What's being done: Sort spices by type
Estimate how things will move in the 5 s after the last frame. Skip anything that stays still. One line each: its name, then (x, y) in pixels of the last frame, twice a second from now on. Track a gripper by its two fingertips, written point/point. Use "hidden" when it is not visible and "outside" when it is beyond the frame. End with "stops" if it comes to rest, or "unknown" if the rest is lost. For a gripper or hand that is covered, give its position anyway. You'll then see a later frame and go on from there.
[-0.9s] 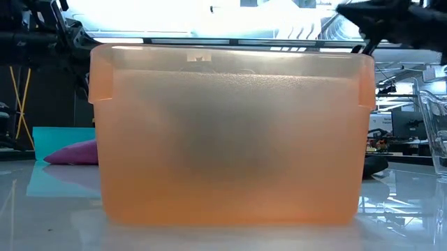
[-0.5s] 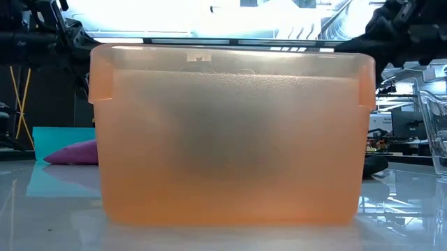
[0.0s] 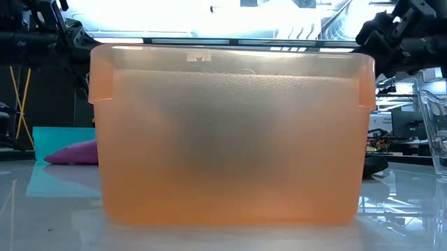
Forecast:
clear plastic bin: (439, 132) (439, 132) (441, 132) (443, 121) (445, 106) stops
left gripper: (115, 47)/(113, 50) (115, 47)/(113, 50) (115, 47)/(113, 50) (115, 44)/(114, 46) (116, 39)/(114, 41) (116, 38)/(115, 40) (116, 41)/(115, 44) (112, 54)/(110, 56) stops
right gripper: (337, 62)/(338, 59) (339, 82)/(341, 79) (341, 115)/(343, 113) (348, 93)/(349, 90) (355, 57)/(357, 53) (357, 54)/(358, 52) (358, 55)/(359, 52) stops

